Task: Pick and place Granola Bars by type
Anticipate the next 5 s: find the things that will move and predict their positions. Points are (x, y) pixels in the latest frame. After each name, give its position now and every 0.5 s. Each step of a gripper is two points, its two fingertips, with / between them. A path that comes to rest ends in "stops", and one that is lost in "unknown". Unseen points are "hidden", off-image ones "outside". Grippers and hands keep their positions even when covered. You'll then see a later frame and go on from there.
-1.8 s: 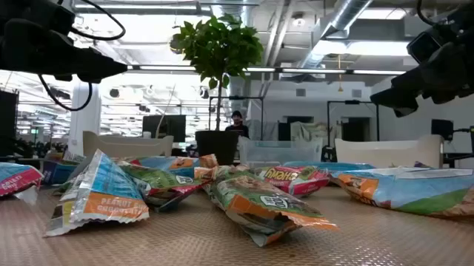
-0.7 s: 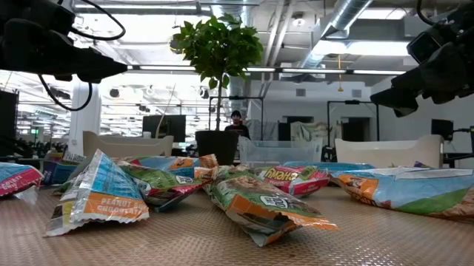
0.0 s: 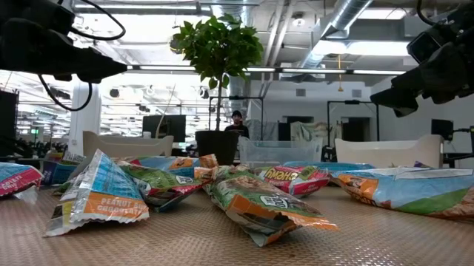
dark blue granola bar: (62, 171) (62, 171) (62, 171) (62, 171) (62, 171) (62, 171) (69, 168) (83, 157) (113, 114) (129, 97) (126, 109)
robot's left gripper: (127, 69)/(113, 64) (132, 88)/(118, 83) (148, 98)/(120, 95) (108, 148)/(87, 147) (82, 157)/(52, 156) (91, 179)/(62, 184) (93, 179)/(78, 183) (111, 164)/(108, 165) (149, 104)/(150, 105) (119, 99)/(120, 101) (125, 125)/(128, 128)

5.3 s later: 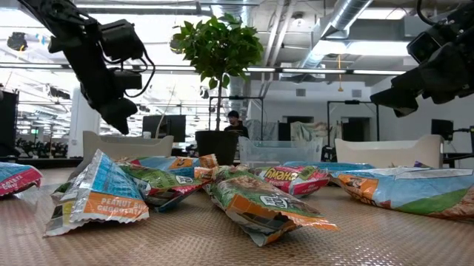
blue and pink chocolate chip bar: (13, 180) (13, 180) (13, 180) (13, 180) (18, 171) (26, 157) (110, 54) (217, 55) (264, 90) (277, 104) (280, 115)
robot's left gripper: (122, 127)/(128, 133) (151, 118)/(153, 119) (95, 110)/(58, 100) (6, 164)/outside (6, 196)/outside outside (133, 52)/(127, 50) (233, 62)/(234, 62) (280, 89)/(281, 90) (275, 110)/(276, 111) (284, 116)/(286, 121)

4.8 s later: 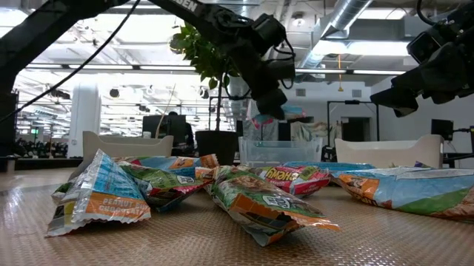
blue and pink chocolate chip bar: (278, 116) (283, 115) (287, 121) (291, 138) (295, 155) (298, 166) (298, 166) (296, 166) (294, 143) (292, 121) (282, 115)
robot's left gripper: (282, 117)/(283, 119) (283, 109)/(287, 117) (283, 109)/(288, 118) (289, 104)/(295, 113) (293, 110)/(296, 119) (309, 134)/(306, 142) (308, 162)/(307, 173) (303, 171)/(303, 178) (301, 165)/(301, 166) (299, 113)/(299, 113) (279, 116)/(280, 117)

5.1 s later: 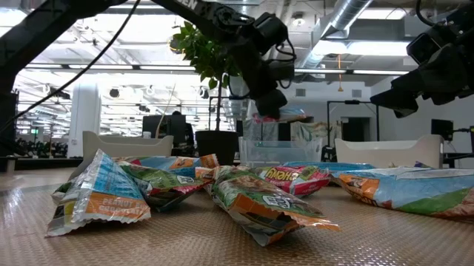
blue and pink chocolate chip bar: (279, 116) (284, 134) (283, 163) stops
pink bar with yellow lettering: (291, 180) (291, 180) (291, 180) (291, 180) (291, 180) (286, 178) (288, 180) (288, 179) (290, 171) (290, 131) (290, 91)
robot's left gripper: (276, 117)/(277, 118) (281, 133)/(281, 136) (278, 127)/(282, 137) (297, 107)/(301, 116) (294, 134)/(292, 141) (248, 147)/(236, 157) (256, 132)/(232, 148) (278, 156)/(252, 175) (282, 183)/(259, 199) (272, 185)/(269, 187) (301, 84)/(302, 85)

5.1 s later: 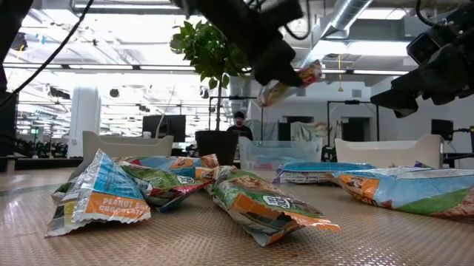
pink bar with yellow lettering: (290, 83) (284, 123) (277, 159) (277, 159) (277, 159) (277, 159) (277, 159) hidden (277, 159) stops
blue and white granola bar: (324, 173) (324, 173) (324, 173) (324, 173) (324, 173) (324, 173) (324, 173) (324, 173) (325, 172) (305, 150) (273, 114)
robot's left gripper: (297, 83)/(298, 84) (291, 120)/(292, 121) (284, 121)/(289, 128) (303, 102)/(310, 113) (327, 89)/(325, 90) (338, 145)/(341, 158) (315, 154)/(315, 169) (314, 163)/(314, 181) (315, 175)/(314, 185) (325, 142)/(326, 144) (262, 117)/(263, 118)

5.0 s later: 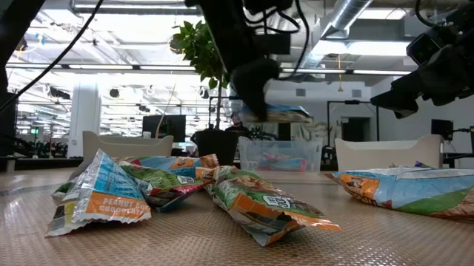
blue and white granola bar: (273, 114) (227, 109) (182, 105) hidden hidden hidden hidden hidden hidden hidden hidden
robot's left gripper: (262, 117)/(263, 118) (211, 112)/(213, 113) (165, 113)/(167, 114) (144, 110)/(145, 111) (133, 137)/(135, 139) (138, 131)/(146, 137) (180, 104)/(171, 104) (189, 116)/(165, 113) (179, 143)/(143, 143) (160, 144)/(113, 151) (158, 168)/(110, 180)

